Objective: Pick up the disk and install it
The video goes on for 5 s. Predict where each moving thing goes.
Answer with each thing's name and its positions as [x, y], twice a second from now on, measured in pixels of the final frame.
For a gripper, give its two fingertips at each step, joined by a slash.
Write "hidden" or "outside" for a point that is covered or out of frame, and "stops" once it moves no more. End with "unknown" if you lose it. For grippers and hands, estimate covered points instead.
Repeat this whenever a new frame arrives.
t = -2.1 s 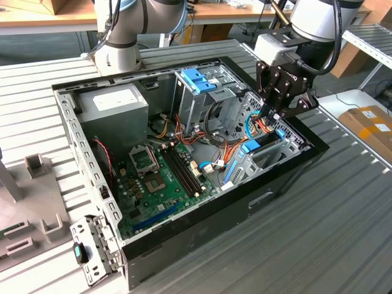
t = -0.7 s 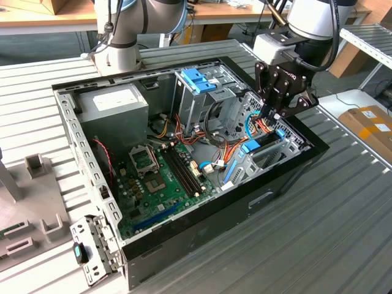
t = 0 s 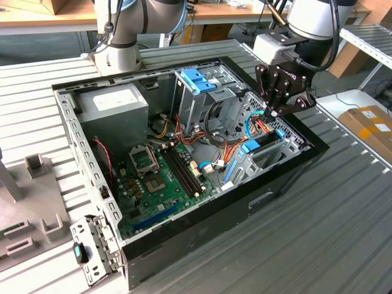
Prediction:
gripper: [269, 120]/[269, 121] [268, 120]/[270, 122] [266, 116]/[273, 123] [268, 110]/[275, 116] [270, 108]/[277, 115] [270, 110]/[276, 117] [268, 113]/[275, 119] [268, 113]/[275, 120] [270, 115]/[273, 118] stops

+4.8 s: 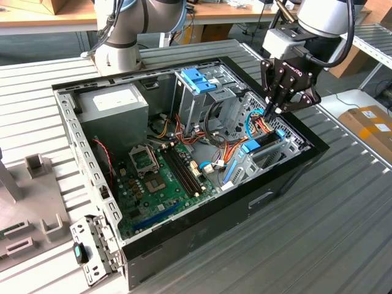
gripper: [270, 116]/[273, 118] [272, 119]/[275, 121] [271, 122]/[273, 124] [270, 129]/[272, 131] [268, 130]/[271, 132] [271, 129]/[273, 131] [267, 130]/[269, 132] stops

